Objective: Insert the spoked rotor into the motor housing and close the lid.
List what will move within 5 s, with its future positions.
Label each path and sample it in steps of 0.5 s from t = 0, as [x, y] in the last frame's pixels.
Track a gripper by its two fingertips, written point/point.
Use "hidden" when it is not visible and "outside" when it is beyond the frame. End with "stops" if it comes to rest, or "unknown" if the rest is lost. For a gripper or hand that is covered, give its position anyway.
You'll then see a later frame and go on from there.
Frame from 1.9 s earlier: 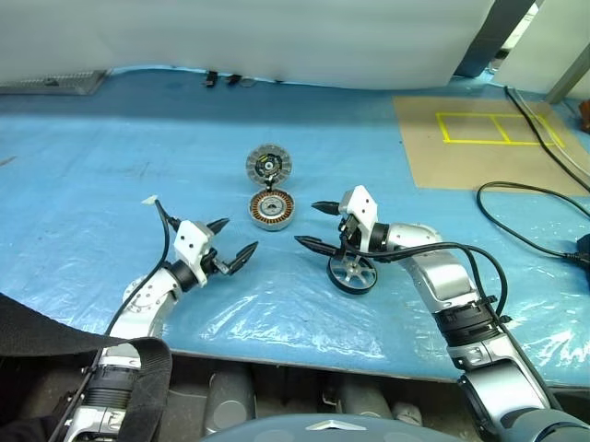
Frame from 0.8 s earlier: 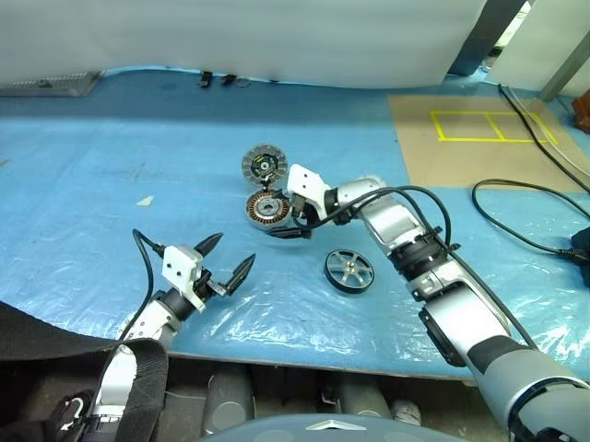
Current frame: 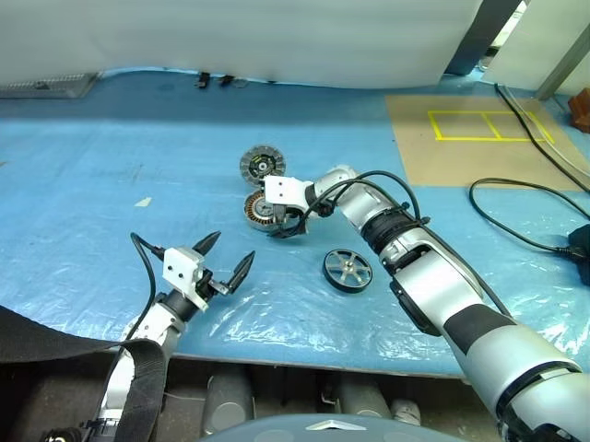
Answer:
motor housing with copper coils: [266, 210] [267, 211] [266, 211] [265, 219] [257, 247] [251, 253] stops
round gray motor lid: [263, 166] [264, 167] [263, 167] [260, 174] [251, 199] [245, 204] stops
left gripper: [220, 231]/[254, 250] [222, 228]/[255, 248] [222, 229]/[255, 249] [212, 233]/[245, 255] [201, 242]/[233, 266] [200, 237]/[232, 262] [192, 239]/[224, 260] [184, 244]/[218, 260] [180, 247]/[214, 261] [178, 251]/[208, 263] [180, 255]/[198, 260]
right gripper: [264, 192]/[267, 235] [269, 206]/[271, 229] [269, 210]/[271, 232] [268, 218]/[270, 239] [260, 244]/[262, 271] [254, 233]/[256, 281] [265, 206]/[264, 248] [290, 195]/[280, 233] [295, 200]/[283, 236] [300, 203]/[287, 237] [301, 204]/[288, 239]

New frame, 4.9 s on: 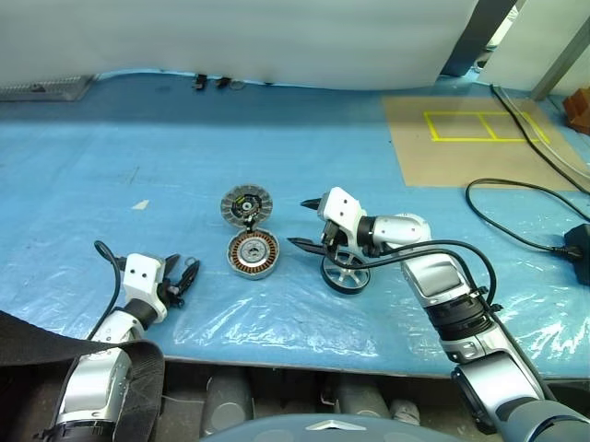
small metal ring washer: [191, 262] [185, 261] [219, 249] [247, 241] [253, 242] [253, 246] stops
left gripper: [180, 255]/[199, 261] [182, 257]/[192, 260] [217, 245]/[224, 251] [247, 236]/[251, 245] [252, 236]/[256, 246] [252, 240]/[257, 250] stops
right gripper: [301, 203]/[288, 239] [302, 204]/[289, 239] [304, 215]/[293, 249] [306, 224]/[295, 257] [303, 224]/[291, 257] [302, 225]/[290, 258] [301, 225]/[289, 258] [302, 224]/[289, 257] stops

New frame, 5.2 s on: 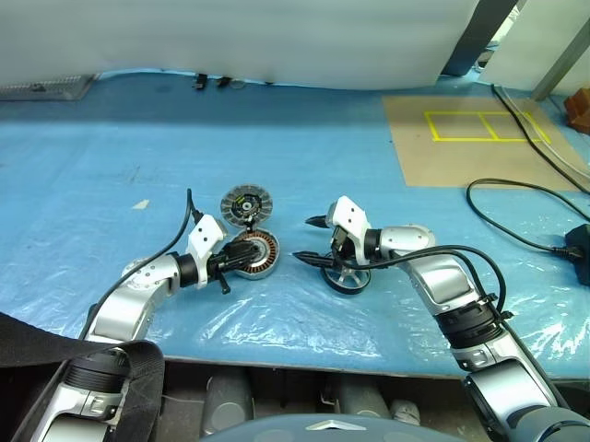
left gripper: [254, 243]/[259, 252] [253, 241]/[262, 254] [252, 238]/[266, 257] [256, 236]/[262, 243] [260, 237]/[263, 242] [262, 243]/[265, 247] [264, 237]/[266, 240] [262, 249]/[265, 252] [269, 243]/[272, 247] [267, 247]/[269, 250] [262, 250]/[265, 253]
right gripper: [305, 221]/[293, 254] [304, 221]/[292, 253] [302, 220]/[289, 252] [302, 220]/[289, 252] [301, 220]/[289, 252] [303, 219]/[289, 251] [314, 220]/[303, 252] [334, 232]/[330, 265] [349, 257]/[351, 285] [346, 255]/[348, 278] [340, 253]/[342, 272]

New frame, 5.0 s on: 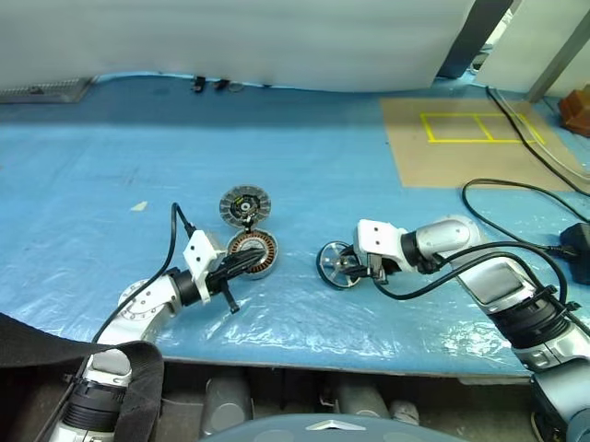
spoked rotor: [339, 265] [278, 224] [261, 243] [255, 243] [250, 244] [247, 244] [248, 244] [248, 250] stops
left gripper: [262, 250]/[265, 253] [228, 252]/[230, 256] [220, 255]/[223, 259] [223, 256]/[226, 260] [224, 255]/[226, 259] [223, 251]/[226, 255] [221, 245]/[224, 248] [223, 240]/[225, 244] [221, 242]/[224, 246] [220, 235]/[223, 238] [208, 214]/[211, 217]
right gripper: [340, 253]/[342, 272] [280, 214]/[281, 232] [264, 230]/[265, 249] [257, 229]/[259, 248] [251, 230]/[253, 249] [247, 230]/[250, 253] [245, 223]/[252, 261] [243, 221]/[246, 246] [236, 224]/[234, 246] [238, 236]/[240, 243] [236, 218]/[237, 222]

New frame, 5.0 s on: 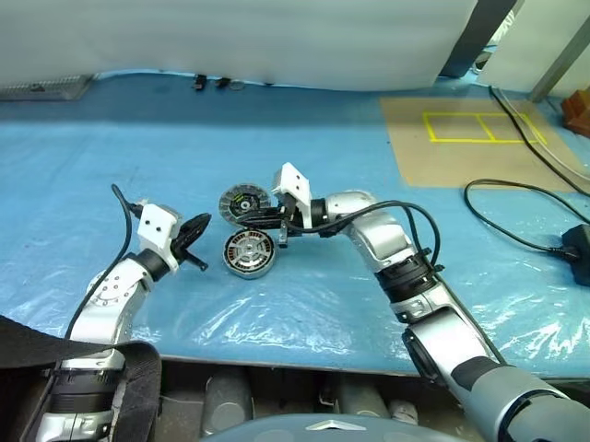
round gray motor lid: [245, 205] [248, 205] [253, 205] [257, 207] [260, 211] [262, 217] [264, 232] [264, 241] [263, 242] [257, 244] [252, 245]
left gripper: [208, 214]/[211, 217] [230, 182]/[233, 186] [249, 178]/[250, 182] [262, 183]/[264, 187] [266, 189]/[268, 192] [268, 202]/[270, 205] [267, 220]/[268, 224] [268, 238]/[270, 242] [254, 232]/[256, 236] [236, 233]/[239, 238] [218, 235]/[221, 239]
right gripper: [236, 218]/[237, 222] [267, 232]/[268, 236] [279, 240]/[279, 243] [281, 242]/[282, 246] [280, 243]/[281, 247] [280, 242]/[281, 246] [285, 248]/[286, 252] [280, 234]/[281, 237] [249, 205]/[249, 211] [250, 215]/[247, 232] [251, 225]/[245, 253]

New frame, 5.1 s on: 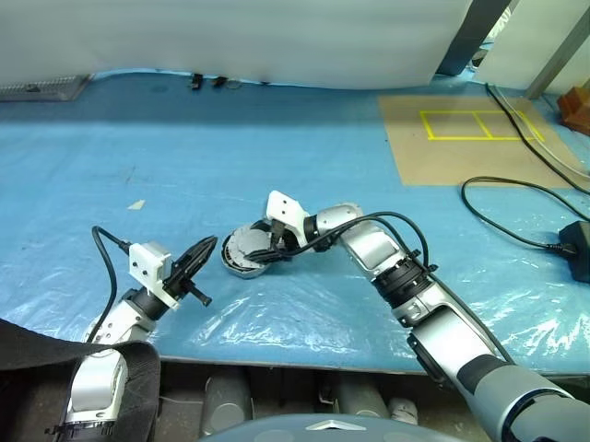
motor housing with copper coils: [246, 253] [247, 252] [247, 251] [248, 251] [250, 252] [251, 252] [252, 253] [251, 254] [247, 253] [254, 228] [261, 206]
round gray motor lid: [251, 245] [248, 246] [246, 247] [248, 248] [250, 248] [251, 248] [252, 249] [251, 249] [247, 249] [254, 223] [259, 201]
left gripper: [214, 236]/[218, 239] [217, 232]/[221, 235] [223, 227]/[227, 231] [228, 228]/[232, 232] [240, 240]/[242, 244] [248, 239]/[250, 242] [250, 239]/[253, 243] [250, 238]/[253, 242] [249, 234]/[251, 238] [221, 219]/[223, 222] [196, 206]/[199, 209]
right gripper: [251, 227]/[244, 257] [248, 227]/[239, 256] [246, 228]/[234, 256] [245, 230]/[235, 259] [246, 229]/[236, 259] [253, 222]/[237, 258] [286, 209]/[266, 232] [272, 231]/[261, 239] [262, 247]/[258, 241] [271, 224]/[268, 216] [279, 204]/[277, 194]

